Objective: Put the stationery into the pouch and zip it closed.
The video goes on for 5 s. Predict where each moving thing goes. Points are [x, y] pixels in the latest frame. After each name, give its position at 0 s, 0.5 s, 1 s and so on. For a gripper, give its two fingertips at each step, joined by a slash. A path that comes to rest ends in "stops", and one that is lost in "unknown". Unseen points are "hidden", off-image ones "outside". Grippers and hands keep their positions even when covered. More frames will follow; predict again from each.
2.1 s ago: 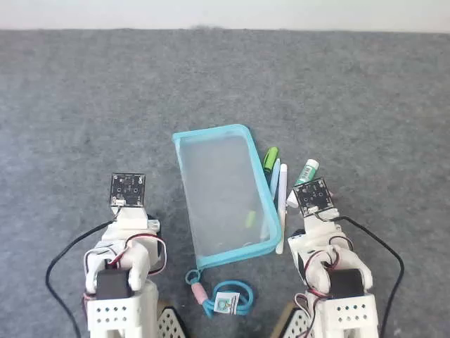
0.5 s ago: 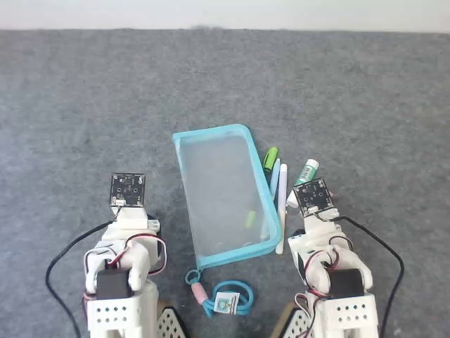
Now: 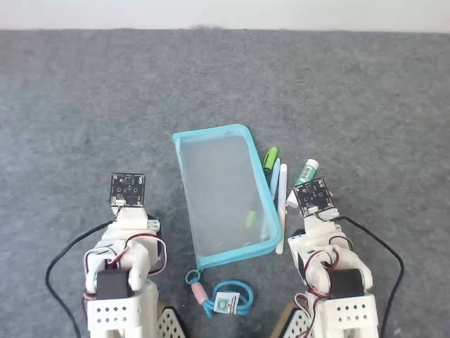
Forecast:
right gripper: [299, 224]/[304, 222] [299, 224]/[304, 222] [299, 224]/[304, 222] [299, 224]/[304, 222] [299, 224]/[304, 222] [299, 224]/[304, 222] [296, 224]/[302, 221] [290, 220]/[296, 216] [266, 218]/[271, 214] [243, 232]/[247, 227] [241, 238]/[246, 234]

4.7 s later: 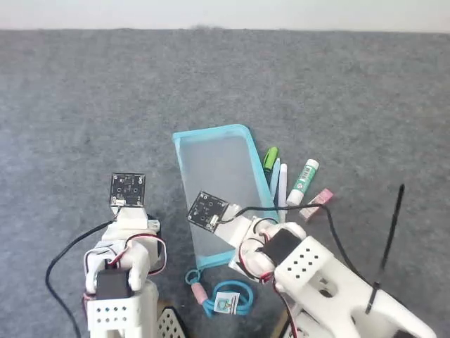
blue mesh zipper pouch: [225, 194] [225, 194] [225, 191] [224, 183] [224, 183] [226, 179] [237, 157] [248, 135] [255, 122] stops
green and black highlighter: [262, 187] [262, 187] [262, 187] [262, 187] [262, 187] [262, 186] [265, 182] [268, 177] stops
light blue pen: [271, 199] [271, 198] [271, 196] [271, 193] [271, 193] [271, 193] hidden hidden hidden hidden [276, 173]
right gripper: [241, 239]/[245, 234] [242, 238]/[246, 233] [244, 232]/[249, 227] [252, 214]/[257, 210] [241, 229]/[245, 224] [231, 236]/[235, 231] [232, 214]/[237, 210] [233, 192]/[239, 189] [232, 179]/[239, 176] [227, 180]/[236, 177] [222, 181]/[233, 177]

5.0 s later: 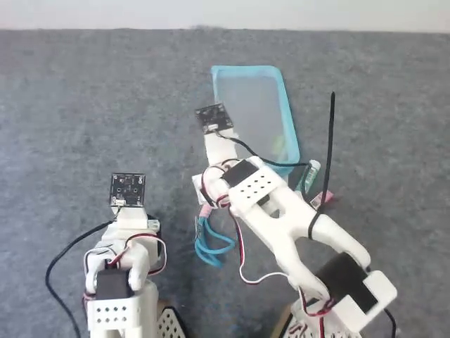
blue mesh zipper pouch: [255, 122] [255, 122] [255, 122] [255, 122] [255, 122] [256, 122] [256, 122] [256, 122] [258, 128] [257, 135] [251, 140]
left gripper: [141, 213]/[147, 213] [141, 213]/[147, 213] [141, 213]/[147, 213] [141, 213]/[147, 213] [141, 213]/[147, 213] [141, 213]/[147, 213] [141, 213]/[147, 213] [141, 213]/[147, 213] [141, 213]/[147, 213] [143, 212]/[149, 212] [154, 200]/[160, 200]
right gripper: [222, 181]/[233, 177] [203, 194]/[225, 187] [204, 201]/[227, 193] [210, 204]/[231, 197] [223, 202]/[238, 197] [236, 200]/[245, 197] [242, 199]/[248, 196] [245, 199]/[251, 195] [238, 191]/[244, 186] [238, 189]/[243, 184] [226, 195]/[231, 190]

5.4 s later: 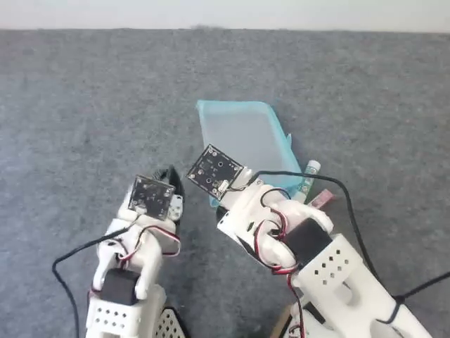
blue mesh zipper pouch: [247, 148] [247, 146] [247, 146] [247, 150] [245, 152] [239, 149] [232, 146] [222, 144] [210, 142] stops
left gripper: [167, 168]/[172, 166] [150, 155]/[177, 161] [145, 151]/[187, 164] [161, 160]/[203, 177] [175, 166]/[213, 186] [180, 167]/[200, 178] [182, 167]/[186, 171] [168, 164]/[173, 168] [154, 159]/[159, 162] stops
right gripper: [222, 206]/[227, 201] [220, 194]/[225, 189] [219, 188]/[224, 183] [219, 192]/[224, 187] [221, 195]/[226, 191] [232, 198]/[237, 193] [244, 199]/[249, 194] [261, 197]/[265, 193] [259, 202]/[268, 192] [231, 217]/[257, 183] [237, 199]/[271, 155]

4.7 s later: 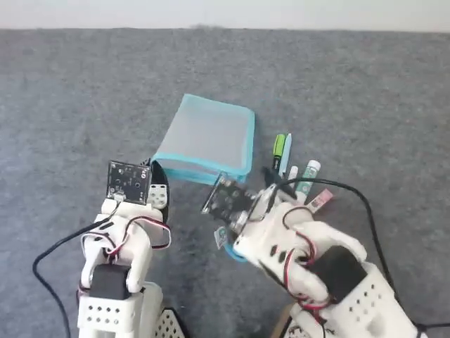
blue mesh zipper pouch: [207, 142] [207, 141] [207, 141] [203, 140] [200, 139] [206, 151] [210, 163] [215, 167] [215, 166] [174, 151] [163, 149]
left gripper: [150, 158]/[155, 161] [152, 160]/[156, 162] [151, 159]/[156, 161] [148, 158]/[153, 160] [146, 158]/[151, 160] [148, 158]/[170, 163] [149, 159]/[170, 163] [158, 161]/[175, 167] [159, 164]/[169, 168] [126, 161]/[133, 163] [115, 160]/[122, 163]
right gripper: [230, 211]/[264, 168] [241, 191]/[276, 147] [229, 184]/[260, 144] [228, 180]/[246, 158] [228, 176]/[234, 169] [231, 185]/[237, 179] [231, 199]/[237, 193] [235, 204]/[240, 198] [235, 204]/[243, 194] [267, 192]/[283, 176] [304, 192]/[326, 186]

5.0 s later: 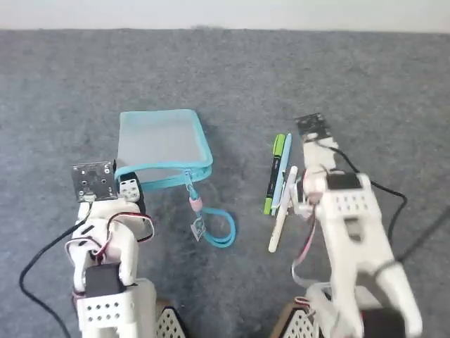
blue mesh zipper pouch: [163, 149] [163, 149] [163, 149] [163, 148] [163, 148] [163, 148] [163, 148] [163, 148] [170, 148] [192, 149] [196, 148]
pink eraser: hidden hidden [314, 202] [297, 175] [323, 193] [330, 198] [330, 197] [315, 192] [257, 197] [219, 203] [212, 188]
left gripper: [115, 160]/[122, 163] [115, 160]/[122, 163] [116, 160]/[123, 163] [116, 160]/[124, 163] [117, 160]/[124, 163] [117, 160]/[124, 163] [117, 160]/[124, 163] [117, 160]/[124, 163] [125, 160]/[132, 163] [149, 160]/[155, 163] [155, 162]/[161, 164]
right gripper: [304, 192]/[326, 186] [311, 195]/[326, 195] [316, 190]/[328, 192] [301, 174]/[313, 171] [317, 190]/[329, 186] [322, 198]/[339, 192] [323, 198]/[337, 193] [309, 194]/[320, 189] [253, 201]/[262, 192] [217, 208]/[224, 198] [209, 193]/[217, 184]

